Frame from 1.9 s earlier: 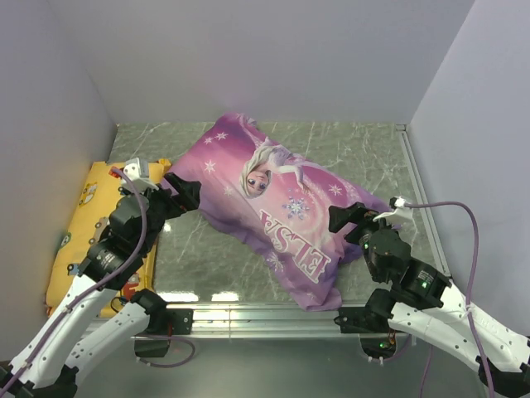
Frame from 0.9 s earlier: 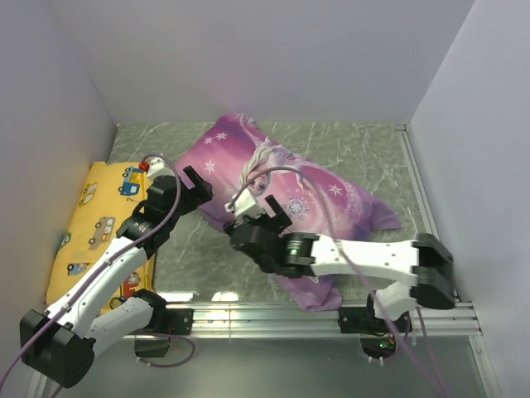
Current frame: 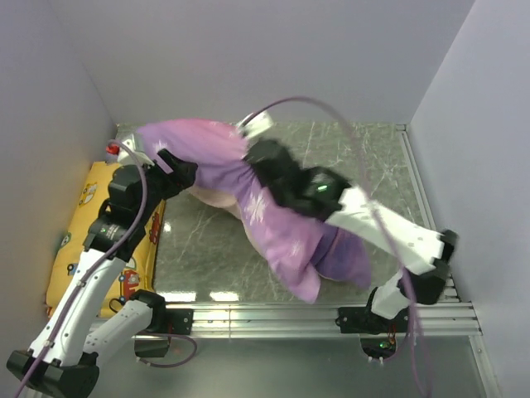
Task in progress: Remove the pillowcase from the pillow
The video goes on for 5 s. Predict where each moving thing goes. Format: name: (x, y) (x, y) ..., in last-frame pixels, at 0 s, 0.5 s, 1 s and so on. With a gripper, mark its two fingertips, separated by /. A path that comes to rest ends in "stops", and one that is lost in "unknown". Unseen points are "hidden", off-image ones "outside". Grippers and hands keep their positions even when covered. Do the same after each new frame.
pink and purple pillowcase: (263, 202) (292, 189) (278, 173) (268, 173) (270, 175) (272, 176) (272, 176) (272, 176) (272, 176) (271, 175) (263, 173)
white pillow: hidden hidden hidden hidden hidden hidden (277, 184) (277, 184) hidden (276, 184) (267, 178)
robot's left gripper: (174, 175)/(196, 165) (187, 171)/(208, 164) (252, 211)/(275, 214) (256, 199)/(263, 199) (289, 192)/(293, 192) (284, 178)/(306, 177) (259, 205)/(281, 207) (263, 214)/(281, 215) (270, 204)/(270, 204) (252, 183)/(252, 183) (216, 174)/(216, 174)
robot's right gripper: (266, 157)/(266, 157) (310, 167)/(310, 167) (296, 155)/(296, 155) (297, 167)/(300, 167) (310, 142)/(330, 148) (307, 192)/(328, 196) (296, 204)/(314, 206) (297, 207)/(316, 209) (286, 214)/(310, 214) (305, 213)/(305, 213) (327, 222)/(327, 222)

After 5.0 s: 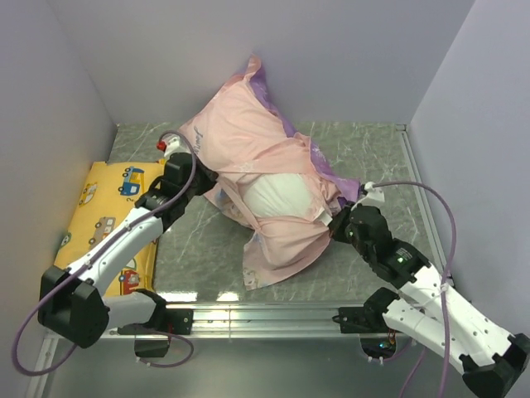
robot's left gripper: (215, 174)/(215, 174) (253, 200)/(253, 200) (273, 198)/(273, 198) (259, 192)/(259, 192) (252, 189)/(252, 189) (251, 192)/(256, 191) (258, 194)/(272, 192) (276, 215)/(299, 218) (289, 218)/(305, 218) (291, 196)/(291, 196) (275, 186)/(275, 186)
robot's right gripper: (328, 220)/(328, 220) (315, 222)/(333, 225) (294, 227)/(319, 228) (307, 223)/(333, 228) (311, 243)/(311, 243) (305, 259)/(305, 259) (306, 256)/(306, 256) (307, 255)/(307, 255) (309, 253)/(309, 253) (307, 249)/(307, 249) (308, 242)/(308, 242)

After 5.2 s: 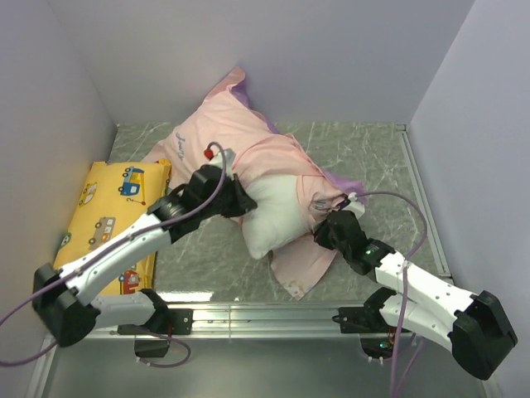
pink and purple pillowcase: (252, 175) (248, 177) (247, 180) (244, 182) (240, 183) (244, 182) stops
white pillow: (255, 183) (255, 192) (256, 195) (255, 198) (253, 201) (262, 201) (271, 200) (273, 201) (274, 201) (276, 202) (279, 204)
robot's left gripper: (256, 204)/(256, 204) (258, 231)/(258, 231) (266, 232)/(266, 232) (247, 230)/(247, 230) (242, 237)/(242, 237) (261, 244)/(261, 244) (288, 240)/(294, 240) (283, 221)/(303, 222) (247, 208)/(271, 205) (243, 196)/(243, 196) (195, 162)/(195, 162)
robot's right gripper: (315, 230)/(315, 230) (315, 226)/(327, 229) (303, 218)/(322, 220) (352, 199)/(354, 200) (312, 203)/(321, 205) (309, 165)/(325, 170) (318, 160)/(341, 166) (307, 211)/(329, 211) (291, 232)/(317, 230) (301, 229)/(301, 229) (319, 213)/(319, 213)

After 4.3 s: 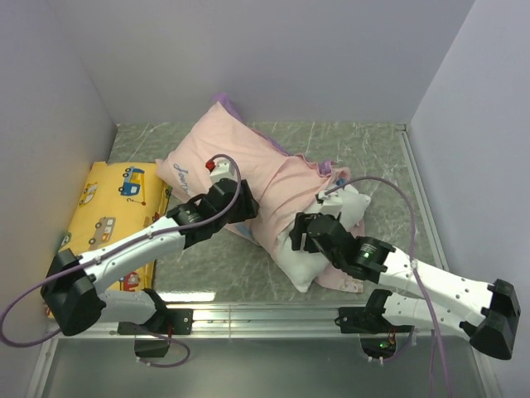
pink and purple pillowcase: (249, 183) (247, 181) (245, 179) (243, 177) (244, 178) (245, 181) (240, 200) (241, 188) (241, 178) (242, 176) (245, 175)
white pillow: (275, 201) (278, 203) (281, 205) (284, 206) (286, 206) (285, 206) (280, 218) (276, 212) stops
robot's left gripper: (241, 208)/(257, 205) (214, 164)/(214, 164) (208, 170)/(208, 170) (218, 179)/(218, 179) (218, 179)/(218, 179) (213, 162)/(213, 162) (216, 138)/(233, 134) (220, 160)/(242, 159) (231, 199)/(244, 197) (239, 194)/(239, 194) (244, 190)/(244, 190)
robot's right gripper: (291, 233)/(314, 231) (309, 219)/(309, 219) (321, 219)/(321, 219) (290, 227)/(317, 220) (271, 247)/(296, 230) (267, 212)/(267, 212) (313, 207)/(313, 207) (304, 191)/(304, 191) (308, 195)/(312, 196) (312, 195)/(337, 197) (307, 220)/(333, 220)

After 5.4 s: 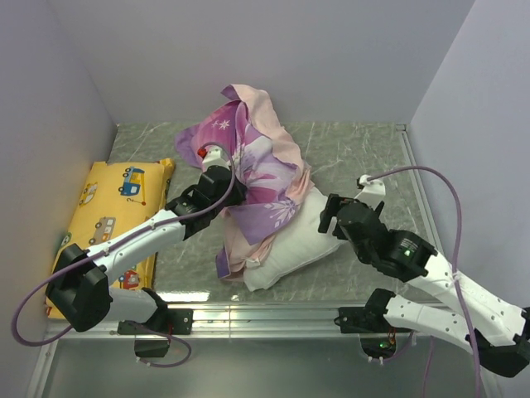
pink and purple pillowcase: (247, 175) (252, 175) (250, 180) (242, 191) (239, 189) (237, 187) (233, 189) (238, 190) (243, 191) (236, 201) (238, 207)
white pillow: (272, 212) (272, 213) (276, 214) (286, 218) (286, 218) (286, 217) (286, 213) (298, 213) (308, 215) (314, 199) (318, 218)
robot's left gripper: (245, 188)/(245, 188) (246, 187)/(246, 187) (202, 155)/(202, 155) (209, 167)/(210, 166) (229, 188)/(250, 186) (259, 222)/(268, 223) (201, 187)/(201, 187) (230, 198)/(230, 198) (240, 201)/(240, 201) (210, 178)/(210, 178) (214, 179)/(231, 174)
robot's right gripper: (322, 213)/(350, 217) (284, 244)/(312, 238) (322, 226)/(322, 226) (334, 221)/(345, 222) (335, 220)/(343, 220) (337, 220)/(341, 220) (349, 210)/(351, 210) (337, 183)/(365, 185) (277, 219)/(303, 210) (321, 198)/(321, 198) (326, 212)/(326, 212)

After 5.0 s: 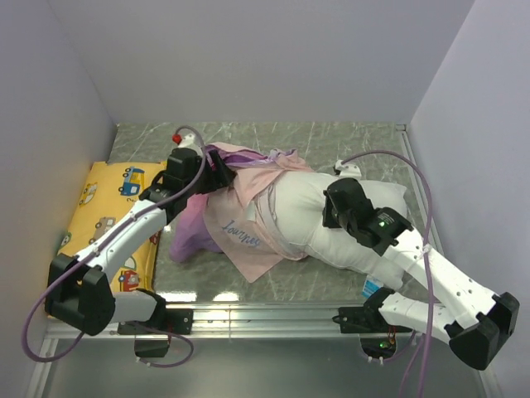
pink and purple pillowcase: (238, 207) (240, 207) (241, 209) (241, 209) (252, 214) (258, 226) (252, 229) (250, 224) (247, 218) (246, 211) (241, 206)
white pillow: (318, 219) (318, 218) (318, 218) (319, 220) (326, 229) (321, 235) (312, 233) (312, 231) (307, 223) (312, 214) (312, 211)
robot's left gripper: (215, 180)/(234, 174) (192, 213)/(214, 204) (191, 234)/(205, 227) (202, 231)/(203, 231) (200, 196)/(200, 196) (220, 173)/(244, 168) (194, 172)/(218, 166) (221, 206)/(233, 205) (221, 185)/(221, 185) (221, 176)/(221, 176) (172, 159)/(172, 159)
robot's right gripper: (326, 212)/(326, 212) (322, 208)/(326, 208) (313, 207)/(334, 205) (285, 248)/(312, 236) (305, 205)/(305, 205) (298, 201)/(298, 201) (289, 193)/(289, 193) (285, 183)/(302, 184) (320, 191)/(344, 194) (329, 209)/(329, 209) (348, 198)/(348, 198)

